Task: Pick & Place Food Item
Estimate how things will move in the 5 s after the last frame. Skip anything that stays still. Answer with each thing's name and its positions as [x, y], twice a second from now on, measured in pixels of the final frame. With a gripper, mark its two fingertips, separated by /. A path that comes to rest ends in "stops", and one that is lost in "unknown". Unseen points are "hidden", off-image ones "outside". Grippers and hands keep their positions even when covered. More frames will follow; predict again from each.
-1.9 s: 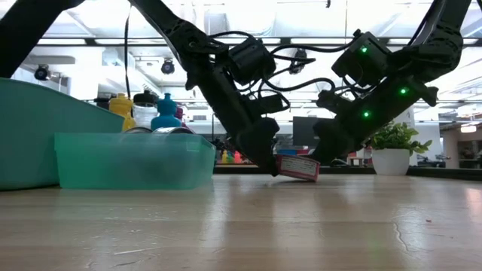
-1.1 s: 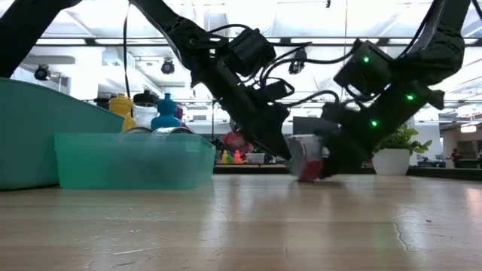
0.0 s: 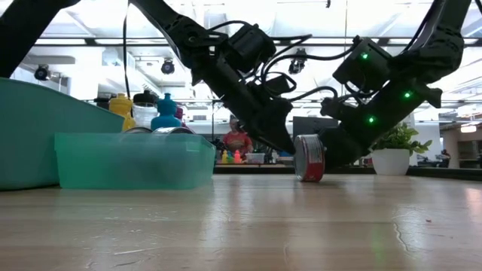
robot's left gripper: [283, 149]/[294, 151] [277, 139]/[287, 140] [268, 95]/[280, 87] [261, 55]/[271, 41] [258, 61]/[267, 48] [258, 60]/[268, 47] [258, 61]/[268, 47] [257, 62]/[267, 49] [257, 62]/[268, 47] [269, 32]/[282, 10] [285, 55]/[304, 35]
robot's right gripper: [316, 171]/[322, 168] [334, 153]/[339, 150] [353, 131]/[357, 132] [362, 110]/[365, 115] [369, 74]/[364, 82] [368, 83]/[365, 90] stops

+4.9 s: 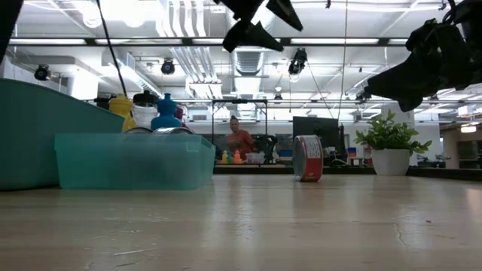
red and white food can: [308, 158] [308, 158] [308, 158] [308, 158] [308, 158] [308, 158] [308, 158] [307, 158] [305, 158] [302, 152] [294, 137]
robot's left gripper: [282, 48]/[300, 28] [288, 71]/[309, 53] [289, 81]/[311, 64] [288, 92]/[311, 75] [284, 97]/[309, 80] [304, 121]/[333, 106] [297, 134]/[326, 123] [290, 142]/[318, 133] [290, 163]/[318, 153] [301, 158]/[320, 152] [304, 158]/[318, 153]

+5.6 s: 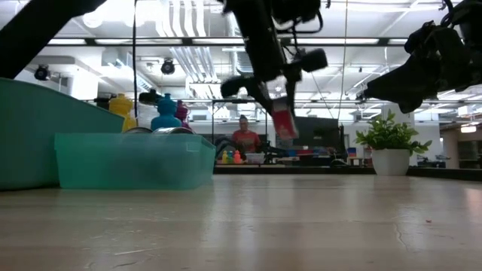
red and white food can: [285, 118] [246, 111] [215, 116] [190, 126] [181, 146] [179, 150] stops
robot's left gripper: [279, 119]/[293, 115] [231, 93]/[244, 92] [202, 100]/[215, 98] [188, 126]/[201, 124] [177, 154]/[190, 152] [176, 158]/[189, 156] [170, 158]/[195, 154] [185, 137]/[208, 132] [193, 100]/[213, 92] [207, 44]/[211, 41] [198, 28]/[199, 28]

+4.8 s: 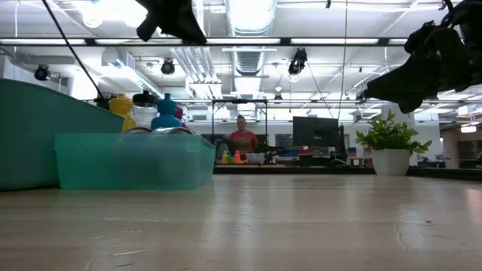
robot's left gripper: [206, 42]/[206, 42] [179, 22]/[179, 22] [133, 5]/[133, 5] [93, 2]/[93, 2] [90, 39]/[90, 39] [94, 47]/[94, 47] [95, 57]/[95, 57] stops

